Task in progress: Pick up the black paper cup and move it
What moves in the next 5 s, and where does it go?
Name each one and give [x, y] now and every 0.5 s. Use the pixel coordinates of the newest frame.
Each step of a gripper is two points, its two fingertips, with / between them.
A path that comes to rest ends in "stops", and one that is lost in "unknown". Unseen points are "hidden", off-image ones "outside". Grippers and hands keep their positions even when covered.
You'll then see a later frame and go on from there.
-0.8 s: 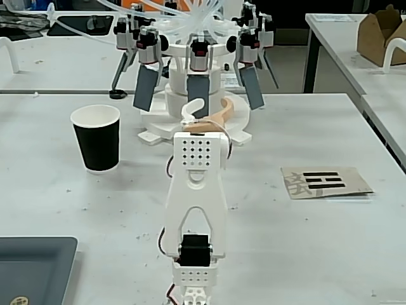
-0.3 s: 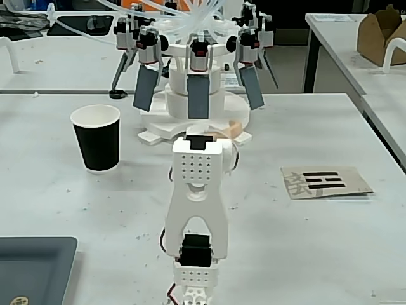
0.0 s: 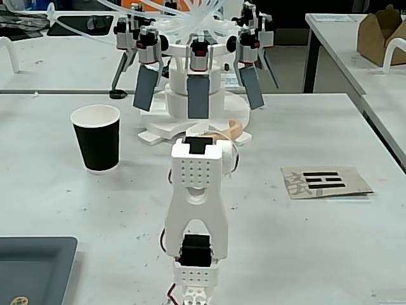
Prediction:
white and tan robot gripper: [206, 125]/[232, 121] [193, 121]/[225, 119] [177, 116]/[211, 116] [153, 127]/[197, 125] [129, 139]/[182, 135] [91, 149]/[170, 133] [76, 138]/[155, 119] [65, 132]/[142, 112] [58, 130]/[133, 110] [55, 132]/[127, 113] [51, 133]/[122, 115]

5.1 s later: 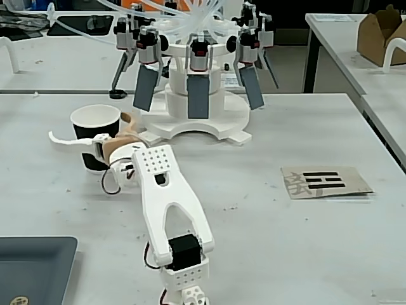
black paper cup: [97, 138] [97, 138] [97, 138] [98, 137] [102, 136] [105, 132] [109, 128] [117, 129] [130, 130] [147, 132] [168, 130]
white and tan robot gripper: [51, 133]/[121, 115] [48, 138]/[117, 119] [62, 130]/[117, 120] [74, 122]/[116, 117] [82, 120]/[117, 118] [85, 115]/[119, 113] [88, 111]/[123, 110] [96, 111]/[132, 109] [109, 112]/[146, 110] [126, 114]/[164, 112] [149, 113]/[186, 112]

